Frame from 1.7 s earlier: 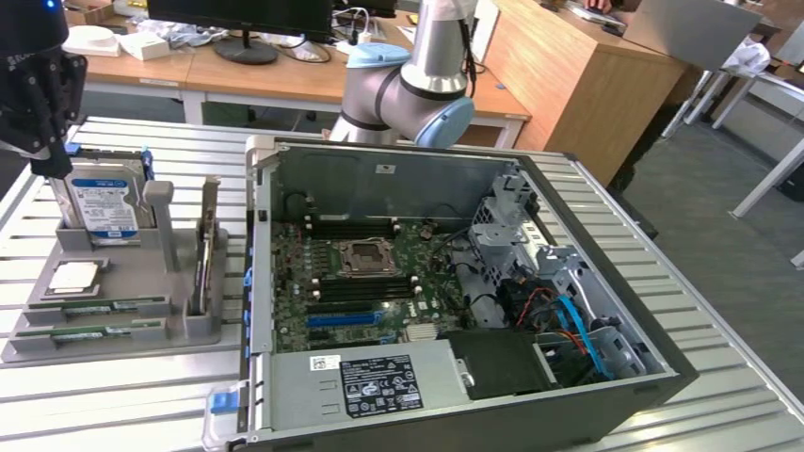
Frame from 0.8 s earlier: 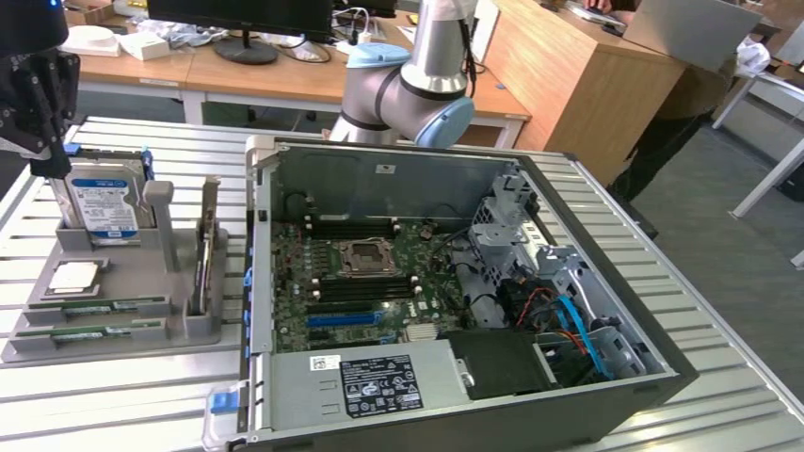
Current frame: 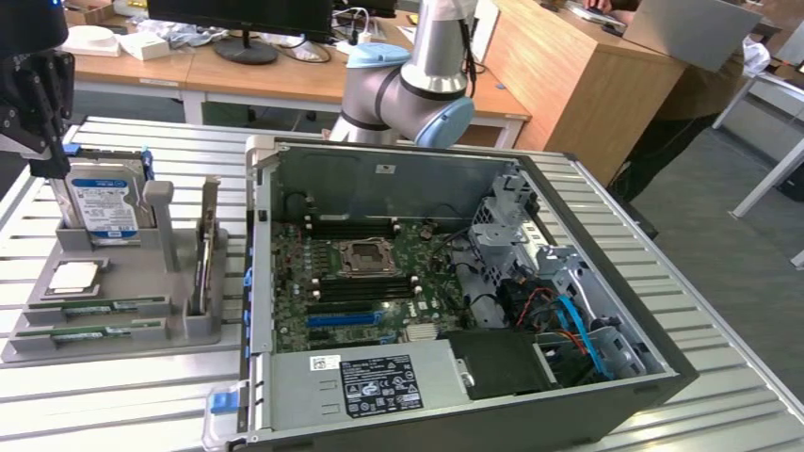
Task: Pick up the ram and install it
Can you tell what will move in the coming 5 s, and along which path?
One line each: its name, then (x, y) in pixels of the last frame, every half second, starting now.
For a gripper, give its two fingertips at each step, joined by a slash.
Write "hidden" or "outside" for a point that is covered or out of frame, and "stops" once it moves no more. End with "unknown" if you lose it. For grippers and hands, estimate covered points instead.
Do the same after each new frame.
black two-finger gripper: (49, 176)/(60, 156) (49, 176)/(60, 156) (49, 176)/(60, 156) (49, 176)/(60, 156) (49, 176)/(60, 156) (49, 176)/(60, 156) (49, 179)/(61, 159) (50, 184)/(61, 164) (51, 190)/(61, 169) (51, 195)/(62, 174) (54, 202)/(64, 181)

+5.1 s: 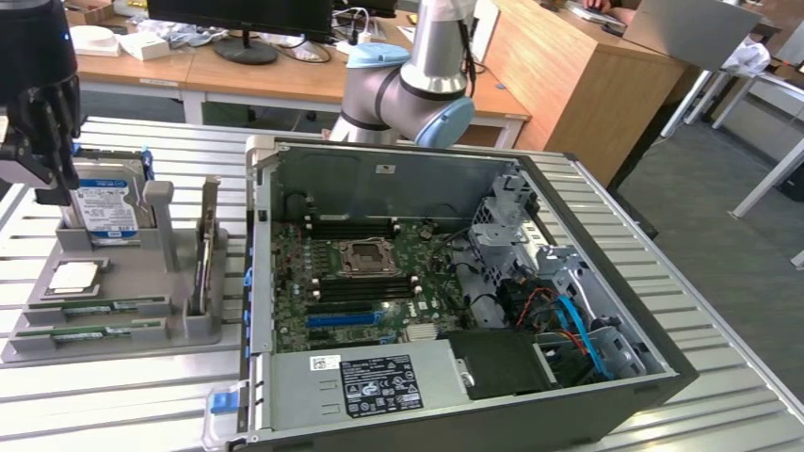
black two-finger gripper: (54, 203)/(64, 182) (57, 210)/(67, 187) (59, 216)/(69, 193) (62, 222)/(72, 200) (64, 227)/(74, 205) (66, 233)/(76, 210) (68, 238)/(77, 215) (70, 243)/(79, 220) (71, 246)/(80, 223) (72, 250)/(81, 226) (73, 253)/(82, 229)

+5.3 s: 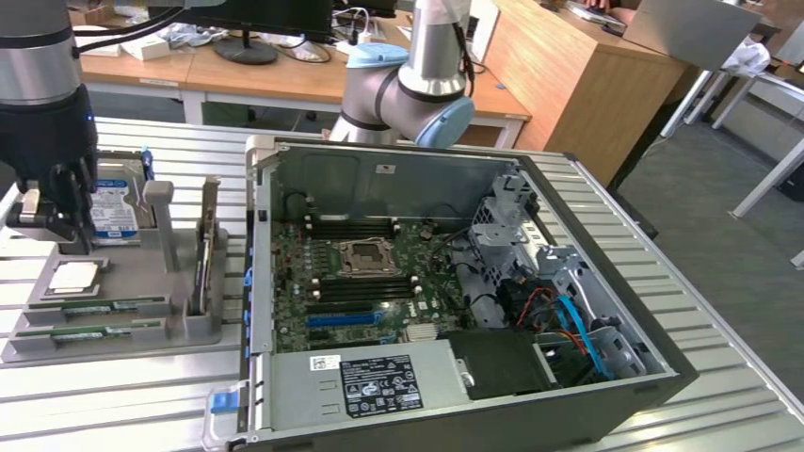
black two-finger gripper: (74, 254)/(83, 230) (75, 255)/(84, 232) (75, 256)/(84, 232) (77, 257)/(85, 234) (77, 259)/(85, 235) (77, 261)/(85, 237) (76, 264)/(85, 240) (74, 268)/(83, 244) (73, 272)/(81, 248) (71, 277)/(80, 252) (69, 281)/(78, 256)

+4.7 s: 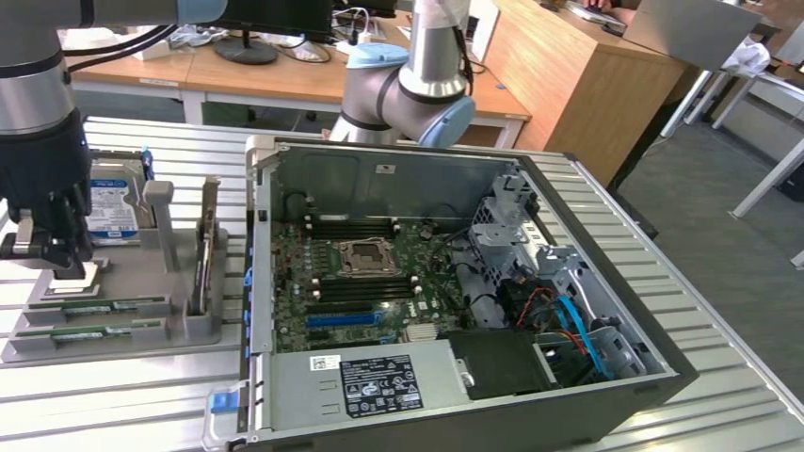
black two-finger gripper: (70, 279)/(79, 254) (69, 283)/(77, 258) (65, 289)/(75, 264) (65, 290)/(75, 265) (66, 292)/(76, 267) (68, 295)/(77, 270) (71, 300)/(79, 274) (73, 303)/(81, 279) (74, 306)/(83, 282) stops

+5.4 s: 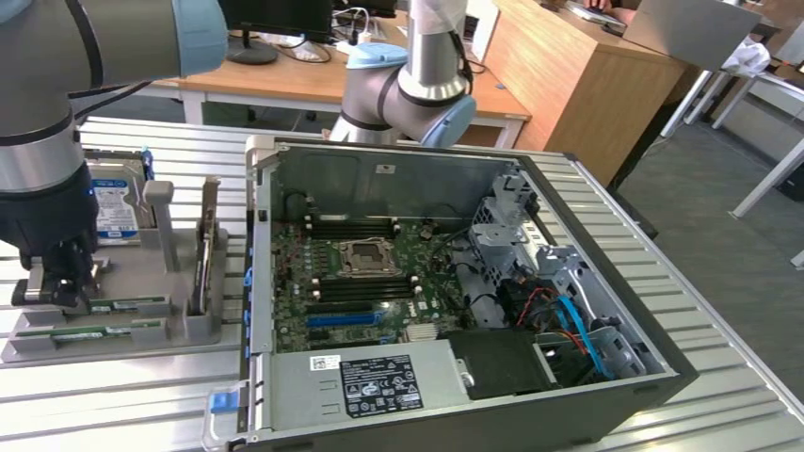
black two-finger gripper: (77, 314)/(84, 291) (78, 317)/(86, 295) (79, 319)/(87, 298) (79, 320)/(87, 299) (80, 321)/(87, 301) (80, 324)/(87, 304) (81, 326)/(88, 306) (82, 328)/(88, 309) (83, 330)/(89, 311) stops

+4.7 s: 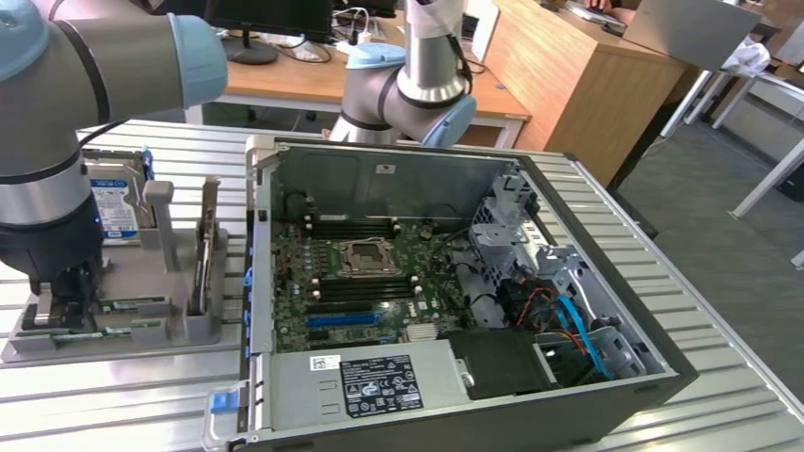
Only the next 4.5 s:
black two-finger gripper: (84, 333)/(90, 314) (85, 335)/(91, 317) (86, 337)/(93, 318) (88, 338)/(94, 319) (93, 337)/(99, 319) (99, 337)/(104, 319) (103, 337)/(108, 319) stops

